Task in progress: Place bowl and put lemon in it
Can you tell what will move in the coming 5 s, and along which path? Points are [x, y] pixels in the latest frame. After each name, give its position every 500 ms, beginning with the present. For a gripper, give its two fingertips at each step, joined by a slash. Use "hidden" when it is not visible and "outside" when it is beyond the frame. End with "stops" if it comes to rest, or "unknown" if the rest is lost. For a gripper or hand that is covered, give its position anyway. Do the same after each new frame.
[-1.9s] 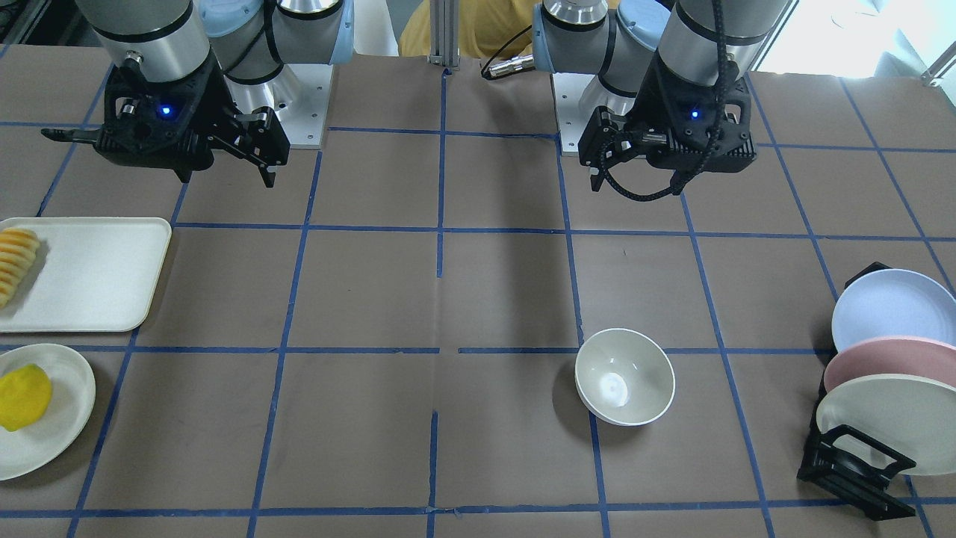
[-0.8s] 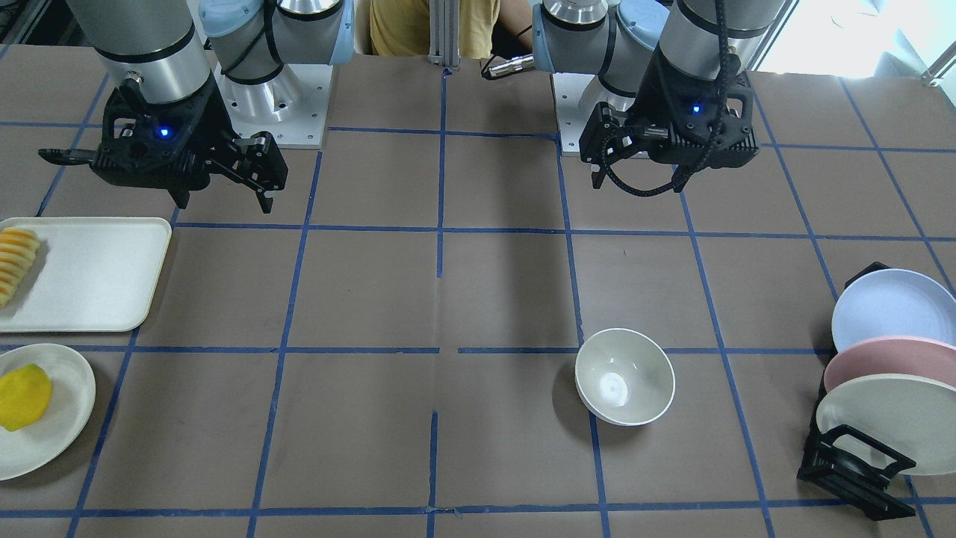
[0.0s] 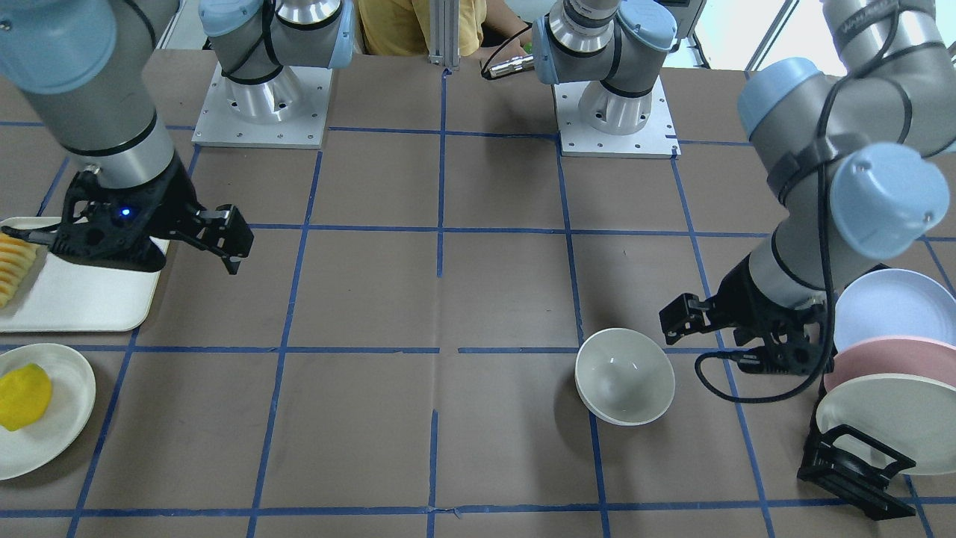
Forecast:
white bowl: [624, 377] [624, 377] [624, 377] [624, 377] [623, 378] [621, 380] [607, 373] [591, 366] [532, 358] [473, 350] [445, 347]
yellow lemon: [22, 398] [22, 398] [22, 398] [22, 398] [22, 399] [21, 400] [16, 388] [13, 374] [92, 357] [171, 339] [253, 335]
robot's left gripper: [732, 339]/[669, 338] [709, 374]/[653, 374] [692, 372]/[639, 372] [688, 380]/[638, 381] [671, 383]/[642, 383] [657, 383]/[657, 383] [660, 385]/[660, 385] [624, 368]/[624, 368] [513, 340]/[513, 340] [490, 346]/[490, 346] [491, 345]/[485, 346]
robot's right gripper: [231, 273]/[156, 264] [105, 353]/[34, 337] [17, 383]/outside [23, 402]/outside [44, 405]/outside [57, 407]/outside [53, 408]/[5, 414] [38, 388]/outside [88, 365]/[40, 366] [187, 353]/[139, 350] [284, 348]/[240, 344]

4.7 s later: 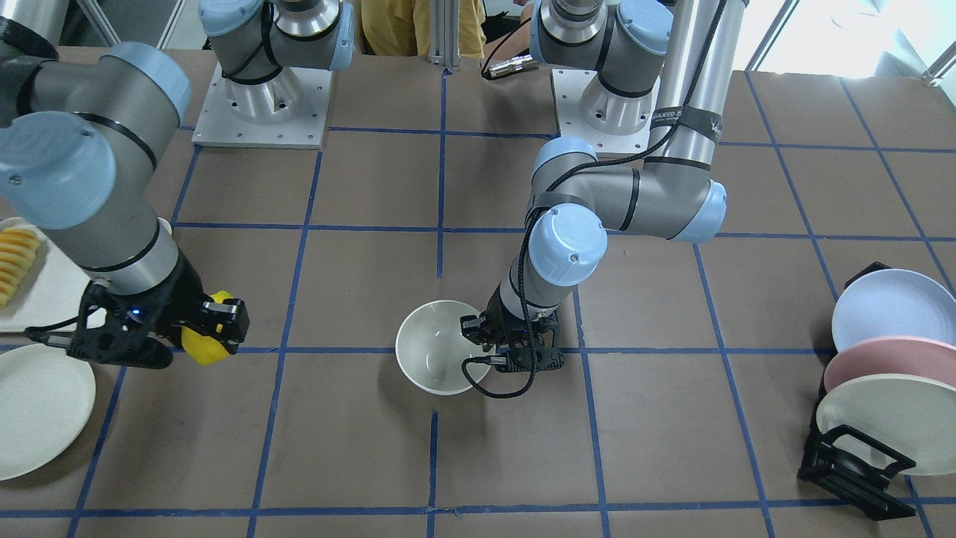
yellow lemon: [208, 330] [293, 340] [363, 348] [404, 350] [441, 353] [444, 354] stops
robot's left gripper: [488, 347]/[488, 347] [513, 348]/[485, 349] [614, 342]/[555, 340] [674, 322]/[610, 318] [685, 310]/[621, 306] [685, 306]/[621, 302] [680, 294]/[617, 290] [689, 239]/[622, 235] [693, 209]/[624, 204] [686, 201]/[615, 195] [688, 203]/[617, 198]
robot's right gripper: [234, 350]/[188, 345] [320, 351]/[276, 348] [390, 360]/[349, 357] [437, 365]/[397, 362] [455, 363]/[417, 358] [465, 359]/[428, 355] [469, 358]/[420, 353] [451, 351]/[394, 343] [370, 349]/[309, 337] [316, 260]/[254, 249] [302, 167]/[235, 157]

